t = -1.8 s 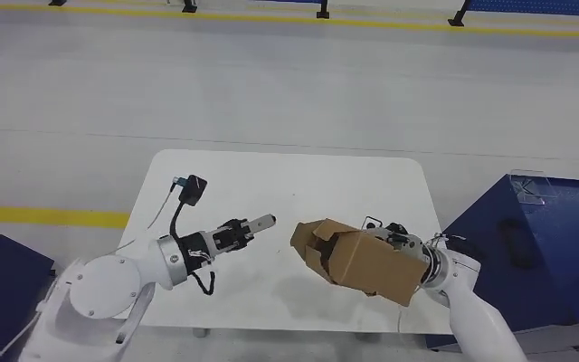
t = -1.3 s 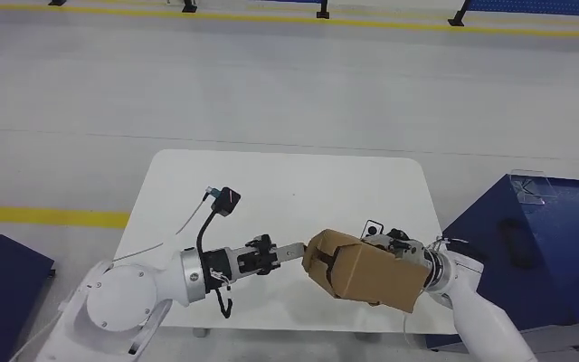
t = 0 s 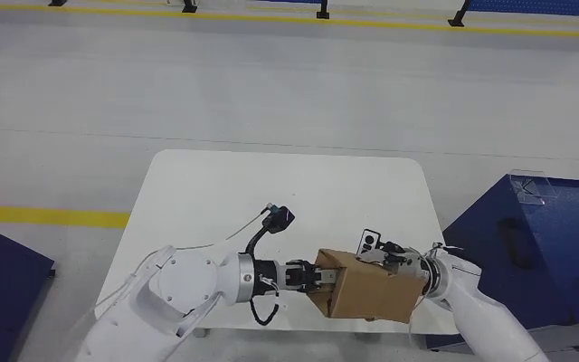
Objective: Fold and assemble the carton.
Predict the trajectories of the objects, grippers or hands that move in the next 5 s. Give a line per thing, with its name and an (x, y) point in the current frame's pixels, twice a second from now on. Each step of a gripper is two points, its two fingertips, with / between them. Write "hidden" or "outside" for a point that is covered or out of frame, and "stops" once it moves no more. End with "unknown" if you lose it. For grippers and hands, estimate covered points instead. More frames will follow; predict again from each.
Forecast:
brown cardboard carton: (364, 286) (364, 286) (371, 240) (373, 241) (371, 233) (364, 230) (339, 243) (319, 254) stops
robot's left gripper: (308, 275)/(347, 275) (271, 257)/(294, 249) (271, 257)/(293, 249) (271, 257)/(294, 249) (271, 257)/(293, 249) (271, 257)/(293, 249) (271, 257)/(294, 249) (271, 257)/(293, 249) (271, 257)/(293, 249) (271, 257)/(293, 249) (265, 267)/(312, 252)
robot's right gripper: (356, 258)/(356, 259) (356, 257)/(356, 258) (359, 220)/(359, 221) (361, 221)/(360, 222) (359, 200)/(359, 201) (375, 250)/(374, 250) (357, 268)/(356, 268) (364, 238)/(335, 224) (383, 184)/(378, 190) (389, 178)/(372, 206) (387, 179)/(378, 233)

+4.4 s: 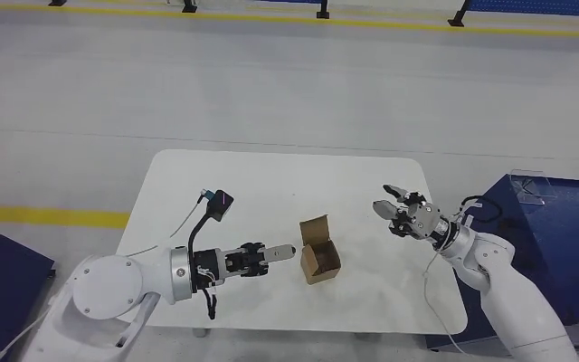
robot's left gripper: (271, 257)/(294, 249) (264, 264)/(306, 250) (266, 266)/(316, 252) (268, 264)/(318, 252) (269, 266)/(319, 254) (272, 265)/(321, 252) (271, 265)/(320, 251) (272, 268)/(321, 256) (271, 266)/(320, 253) (270, 270)/(318, 257) (276, 250)/(325, 242)
robot's right gripper: (385, 182)/(374, 200) (391, 170)/(371, 224) (389, 181)/(395, 225) (356, 235)/(393, 252) (349, 246)/(388, 257) (335, 247)/(375, 253) (321, 242)/(361, 246) (341, 243)/(383, 246) (330, 251)/(373, 252) (327, 252)/(369, 252) (331, 240)/(371, 245)

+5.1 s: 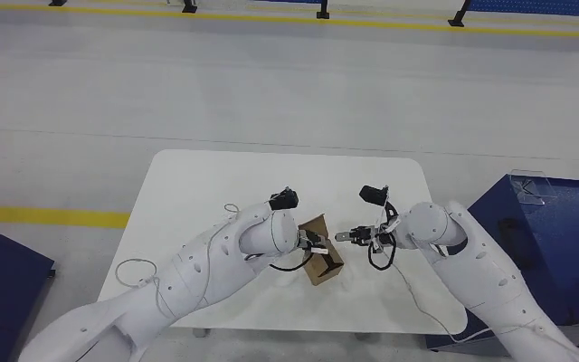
brown cardboard carton: (321, 254) (321, 254) (319, 252) (315, 242) (310, 247) stops
robot's left gripper: (279, 246)/(328, 240) (290, 236)/(321, 239) (303, 237)/(316, 239) (302, 231)/(302, 231) (289, 238)/(310, 239) (234, 232)/(278, 214) (263, 234)/(311, 227) (266, 242)/(313, 236) (266, 246)/(313, 239) (268, 248)/(315, 242) (270, 249)/(317, 242)
robot's right gripper: (334, 237)/(373, 244) (346, 228)/(378, 244) (346, 231)/(378, 247) (350, 223)/(381, 240) (349, 230)/(383, 245) (343, 247)/(381, 256) (331, 251)/(371, 259) (326, 251)/(366, 258) (343, 238)/(376, 250) (333, 245)/(369, 252) (327, 247)/(364, 252)

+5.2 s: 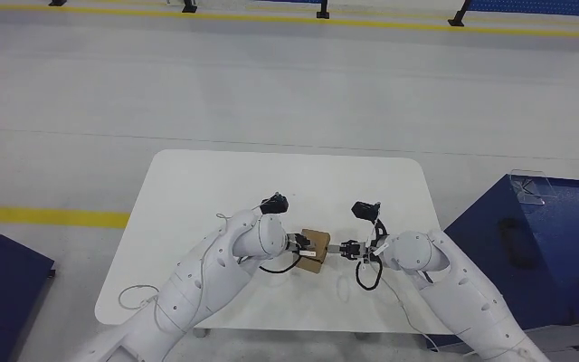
robot's left gripper: (271, 249)/(318, 243) (273, 251)/(319, 245) (271, 250)/(318, 245) (271, 247)/(318, 241) (297, 241)/(347, 251) (286, 246)/(342, 270) (287, 248)/(338, 270) (289, 243)/(337, 263) (291, 243)/(336, 260) (295, 245)/(328, 255) (294, 242)/(328, 249)
robot's right gripper: (325, 248)/(363, 253) (323, 247)/(360, 253) (327, 239)/(362, 250) (327, 239)/(362, 251) (337, 218)/(364, 242) stops

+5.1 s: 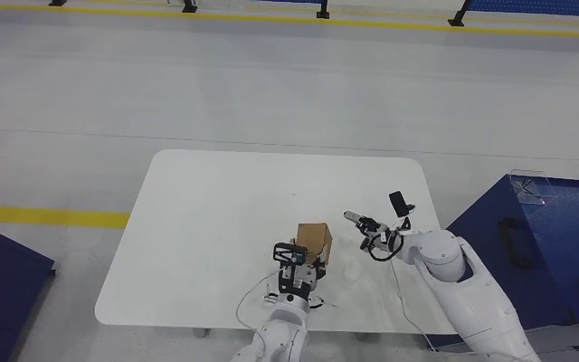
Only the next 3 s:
brown cardboard carton: (314, 245) (310, 252) (299, 255) stops
robot's left gripper: (294, 240)/(328, 246) (288, 252)/(306, 244) (244, 248)/(279, 243) (300, 245)/(319, 252) (316, 249)/(316, 249) (314, 248)/(314, 248) (312, 244)/(312, 244)
robot's right gripper: (345, 211)/(364, 242) (353, 209)/(371, 241) (345, 216)/(369, 243) (336, 226)/(362, 250) (341, 221)/(366, 247) stops

